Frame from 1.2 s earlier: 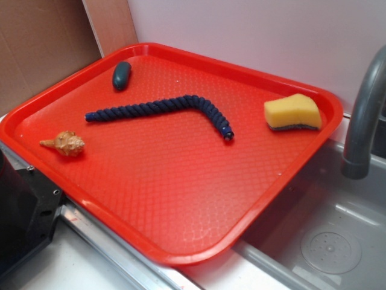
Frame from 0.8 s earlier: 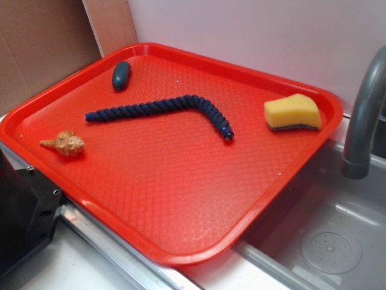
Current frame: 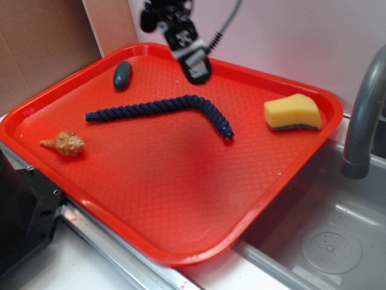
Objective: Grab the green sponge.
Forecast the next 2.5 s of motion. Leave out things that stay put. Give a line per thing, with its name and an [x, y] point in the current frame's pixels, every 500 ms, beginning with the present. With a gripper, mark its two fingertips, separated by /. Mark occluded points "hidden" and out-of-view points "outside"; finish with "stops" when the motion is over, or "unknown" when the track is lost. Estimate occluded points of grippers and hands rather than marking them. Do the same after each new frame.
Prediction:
yellow sponge with green scouring pad: [293, 112] [293, 112] [293, 112] [271, 92] [176, 44] [88, 2]
black robot gripper: [200, 82]/[187, 48] [259, 121]/[243, 84] [296, 136]/[283, 99] [283, 119]/[271, 84] [193, 62]/[182, 39] [111, 13]/[100, 0]

